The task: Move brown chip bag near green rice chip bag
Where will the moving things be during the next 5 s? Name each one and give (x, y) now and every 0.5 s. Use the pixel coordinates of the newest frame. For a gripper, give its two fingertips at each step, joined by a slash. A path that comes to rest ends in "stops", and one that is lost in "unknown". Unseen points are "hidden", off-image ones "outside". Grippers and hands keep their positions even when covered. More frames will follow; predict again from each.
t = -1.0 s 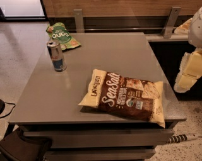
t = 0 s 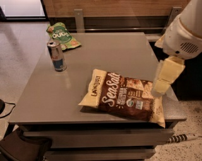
brown chip bag: (125, 96) (125, 96) (124, 95) (122, 95) (121, 94) (121, 94) (121, 94) (121, 92) (122, 89) (131, 64) (134, 37)
robot gripper: (155, 94)/(156, 45) (138, 108)/(142, 59) (128, 111)/(133, 68) (122, 109)/(125, 74) (116, 107)/(118, 80) (115, 107)/(117, 87) (115, 106)/(117, 91) (116, 104)/(117, 90) (117, 99)/(119, 86) (125, 70)/(126, 59) (127, 43)/(128, 34)

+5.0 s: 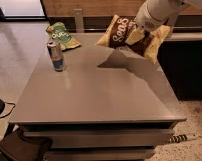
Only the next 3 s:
brown chip bag: (134, 37) (124, 23) (111, 19) (107, 21) (104, 23) (103, 30) (103, 37)
robot gripper: (127, 43)/(128, 34) (119, 28)/(120, 20) (106, 23)/(108, 16) (102, 26)/(104, 18) (99, 27)/(101, 20) (98, 31)/(102, 19) (98, 35)/(102, 19)

